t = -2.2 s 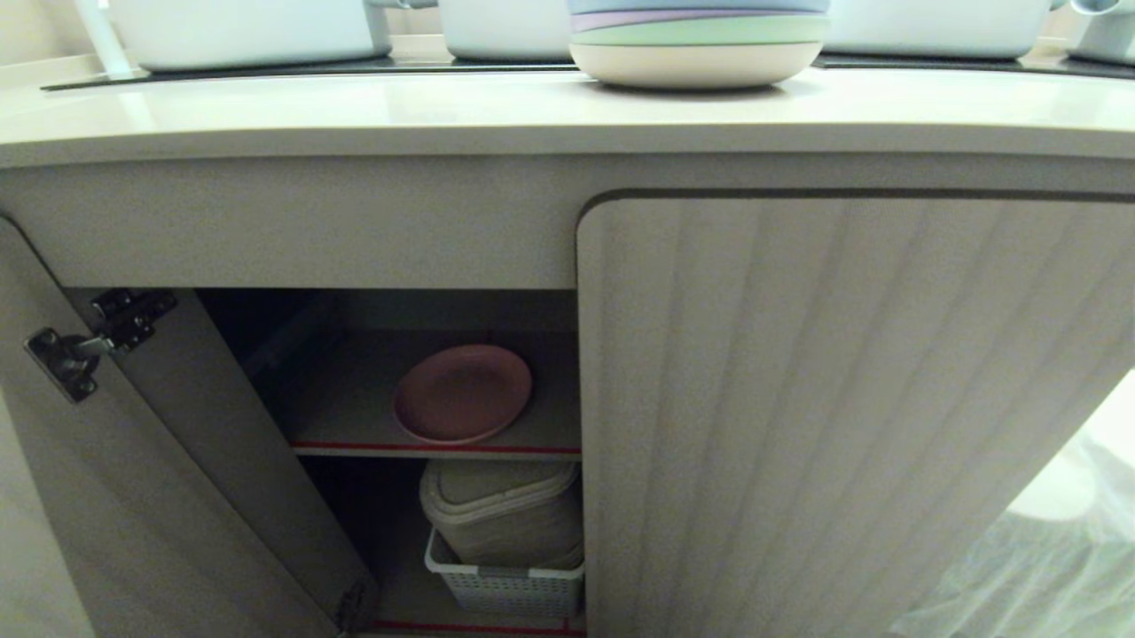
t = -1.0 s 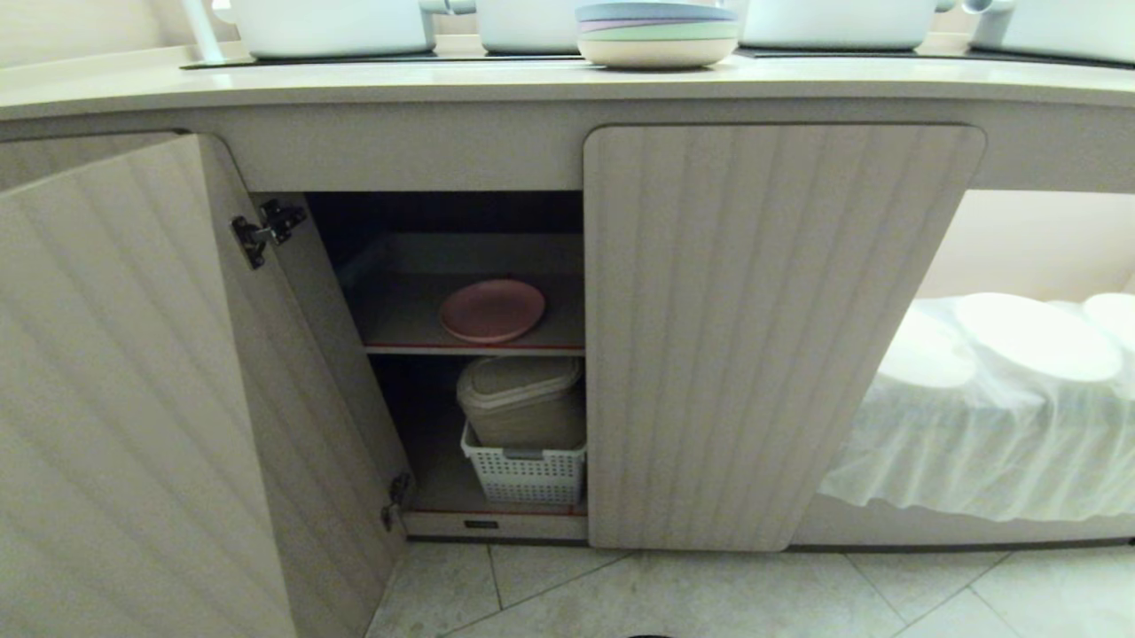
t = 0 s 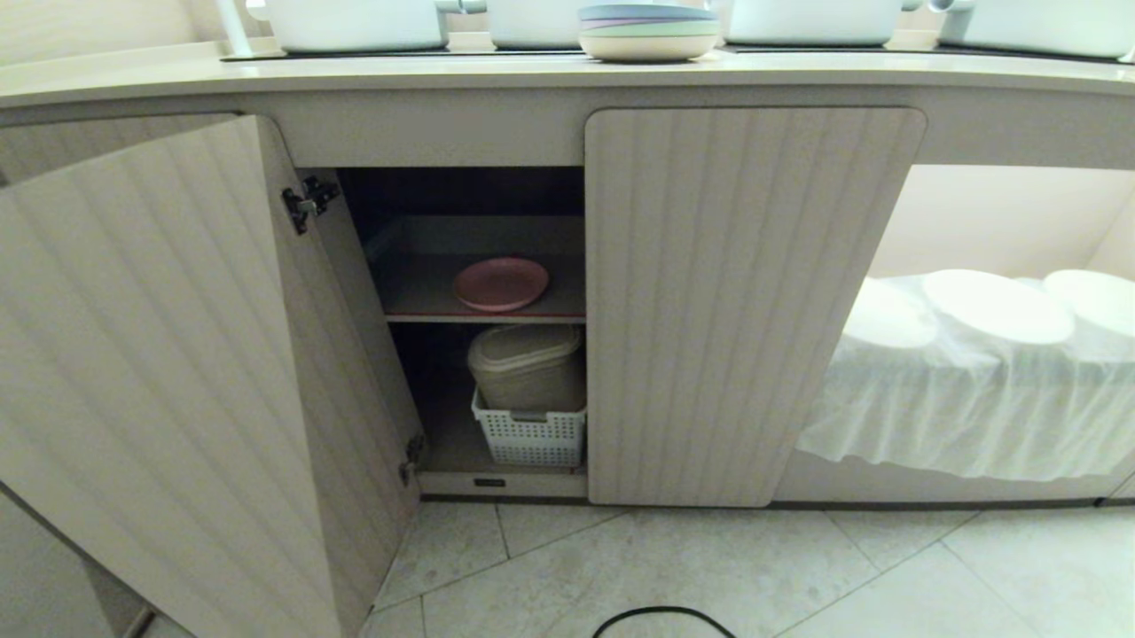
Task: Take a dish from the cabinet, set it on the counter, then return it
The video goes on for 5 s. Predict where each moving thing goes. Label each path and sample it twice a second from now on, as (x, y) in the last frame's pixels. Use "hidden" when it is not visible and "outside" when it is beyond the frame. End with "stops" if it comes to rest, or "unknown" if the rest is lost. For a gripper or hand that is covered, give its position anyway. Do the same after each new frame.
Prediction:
ribbed beige cabinet door: (200, 376) (200, 376) (200, 376) (200, 376) (200, 376) (215, 373) (249, 368) (289, 364) (305, 363) stops

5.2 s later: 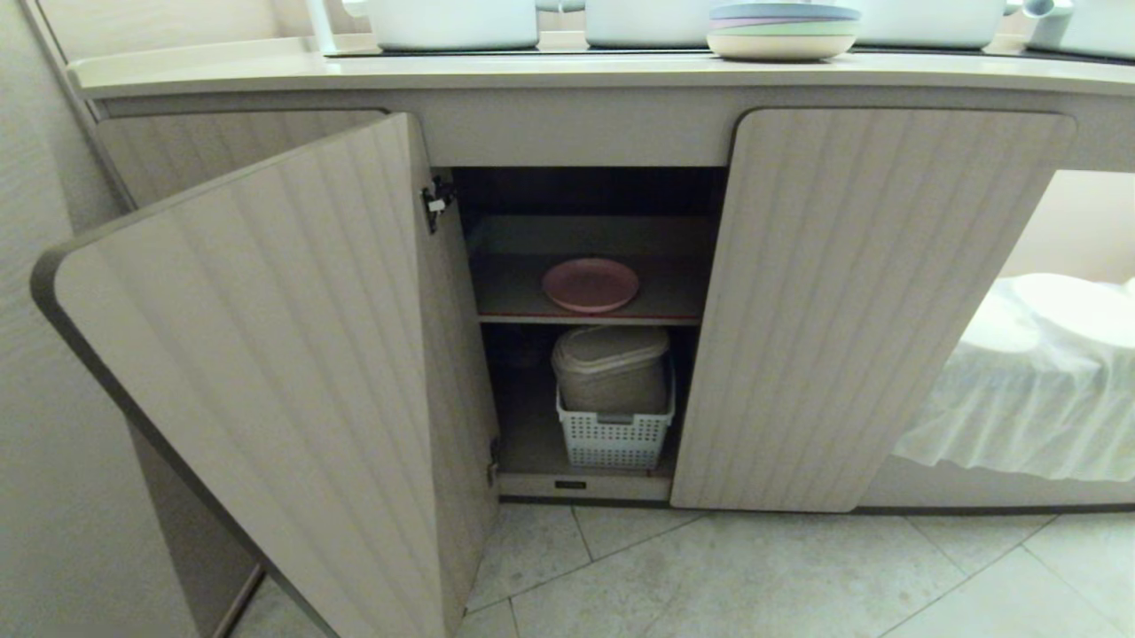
robot's left gripper: outside outside (9, 522) (50, 412) (95, 427) (104, 467) (138, 503) (158, 504) (188, 516) (153, 557) (52, 551)

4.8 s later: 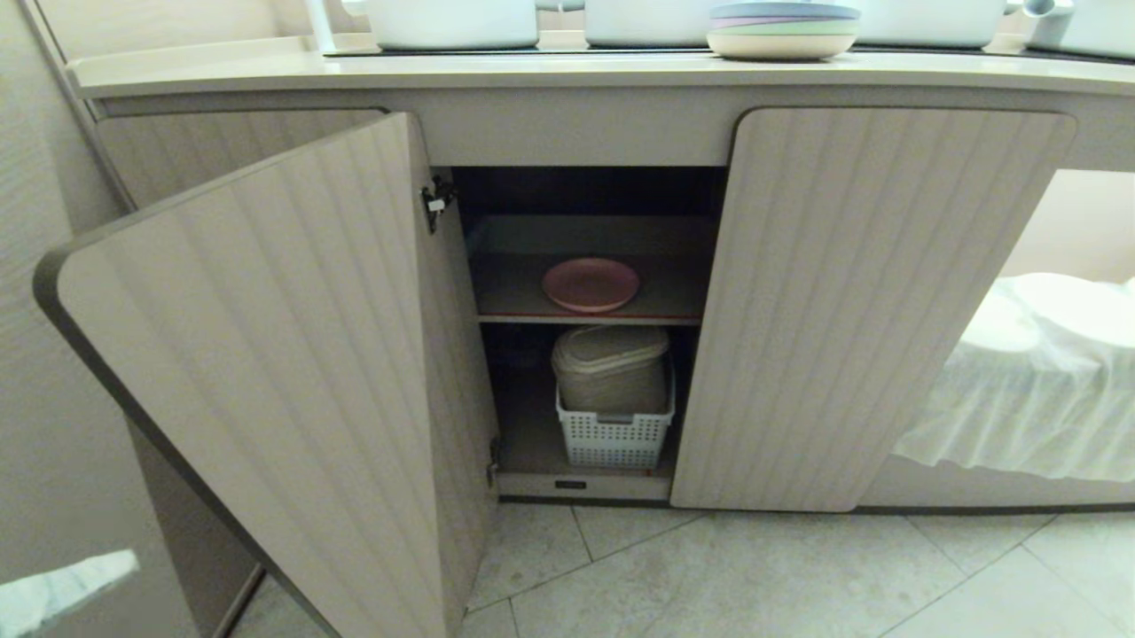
ribbed beige cabinet door: (305, 363) (305, 363) (314, 365) (325, 367) (350, 371) (367, 373) (399, 372) (444, 367) (489, 361) (523, 353) (547, 341)
robot's left gripper: (84, 582) (69, 474) (136, 438) (184, 442) (226, 472) (286, 424) (360, 376) (413, 347) (449, 311) (485, 280) (512, 268)

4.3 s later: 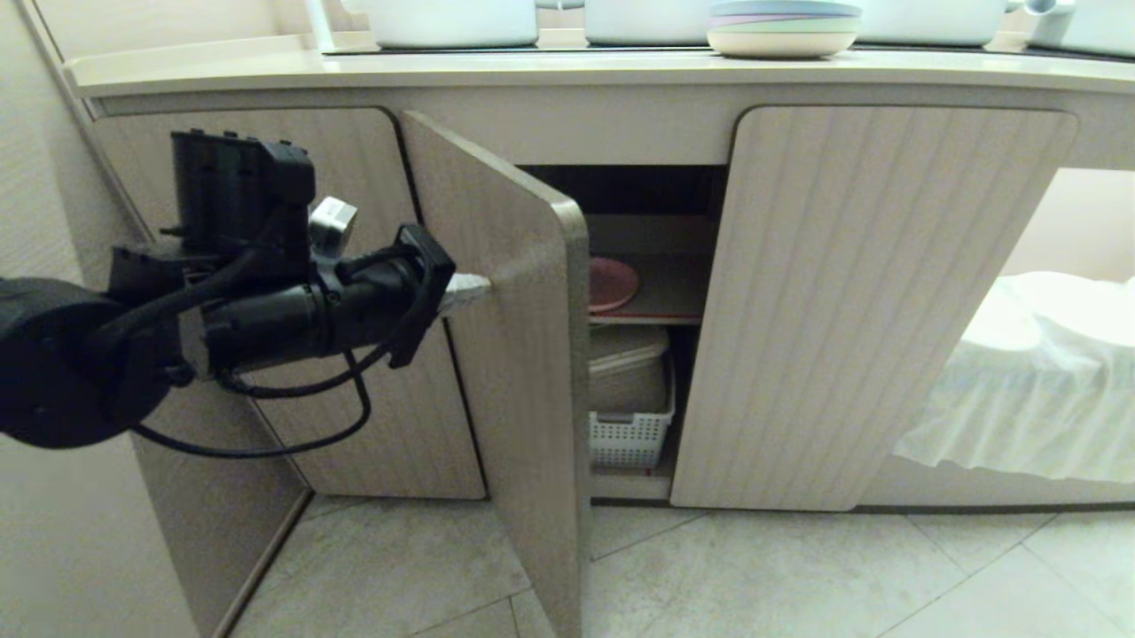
ribbed beige cabinet door: (513, 358) (536, 347) (559, 335) (579, 325) (582, 317) (581, 311) (579, 304) (576, 299) (573, 294) stops
robot's left gripper: (466, 293) (504, 272) (520, 270) (531, 269) (531, 265) (506, 304) (429, 371) (297, 397) (162, 452) (67, 478) (20, 522)

